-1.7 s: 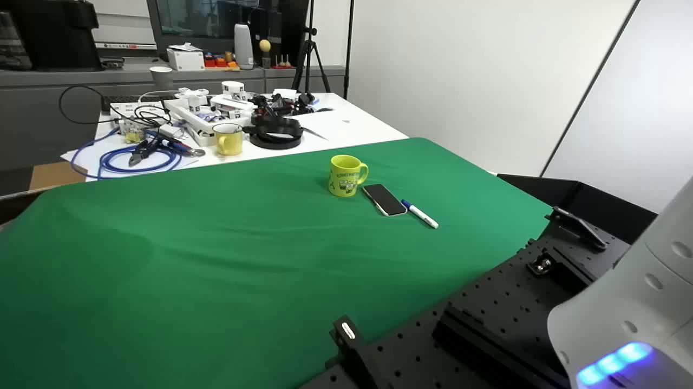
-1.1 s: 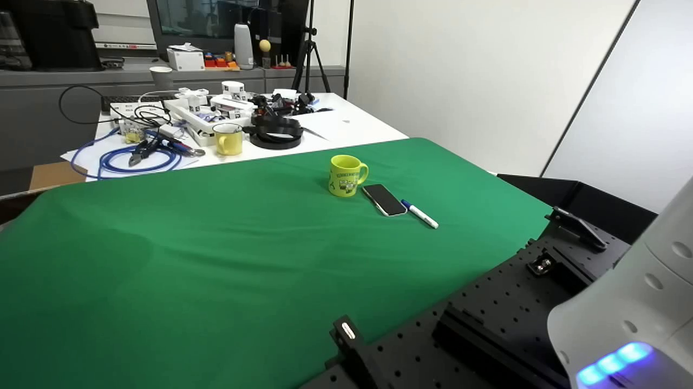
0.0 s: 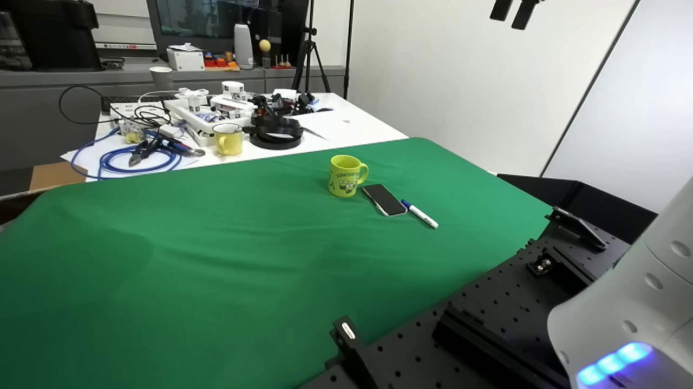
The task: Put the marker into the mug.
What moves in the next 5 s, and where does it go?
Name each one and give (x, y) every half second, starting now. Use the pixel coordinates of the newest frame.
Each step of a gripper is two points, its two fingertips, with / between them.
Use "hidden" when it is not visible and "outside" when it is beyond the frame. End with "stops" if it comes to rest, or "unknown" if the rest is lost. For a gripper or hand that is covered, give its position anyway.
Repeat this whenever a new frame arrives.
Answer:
gripper: (516, 27)/(497, 19) (514, 27)/(495, 20) (482, 59)/(465, 61) (468, 86)/(451, 90) (464, 107)/(446, 114) (452, 160)/(433, 169) (449, 166)/(430, 176) (445, 188)/(425, 198) (442, 205)/(422, 216) (441, 216)/(426, 224) (440, 222)/(434, 225)

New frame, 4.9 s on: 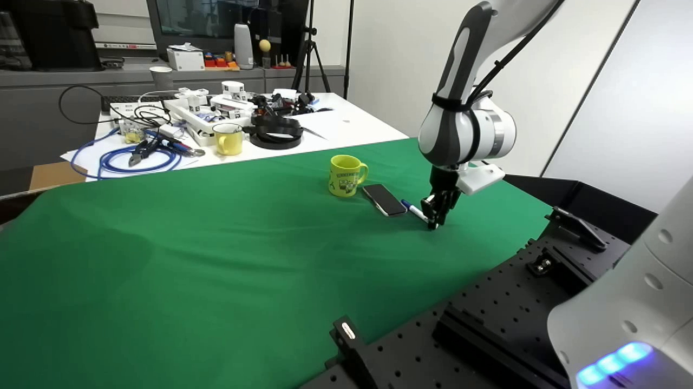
white marker with blue cap: (419, 214) (425, 209) (434, 204) (453, 206) (441, 198) (436, 195) (427, 188) (402, 163) (390, 134) (383, 118) (380, 115)
gripper: (440, 221)/(432, 226) (441, 219)/(437, 221) (453, 213)/(448, 214) (473, 209)/(467, 207) (457, 197)/(452, 193) (449, 193)/(444, 189) (444, 191)/(439, 187) (409, 164)/(404, 160) (404, 133)/(400, 128) (397, 112)/(392, 106) (395, 113)/(391, 107)

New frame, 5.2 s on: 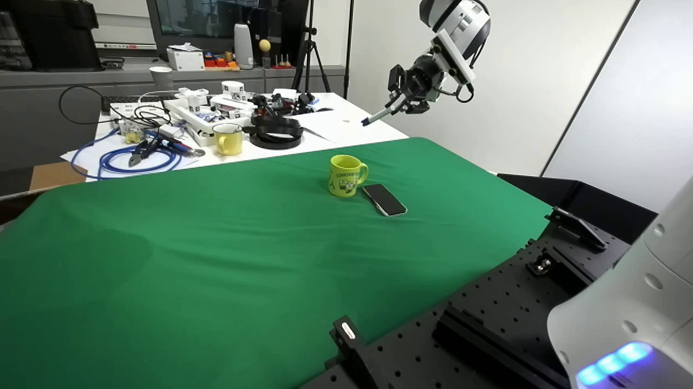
white marker with blue cap: (379, 115) (366, 115) (355, 121) (349, 135) (348, 143) (354, 145) (356, 144) (355, 145) (353, 150) (349, 160) (346, 170)
gripper: (393, 113)/(389, 108) (376, 105)/(372, 99) (366, 120)/(362, 115) (359, 133)/(355, 128) (357, 140)/(353, 135) (363, 137)/(359, 132) (363, 135)/(359, 131) (363, 136)/(359, 131) (361, 139)/(358, 135) (362, 142)/(356, 136) (387, 122)/(372, 100)

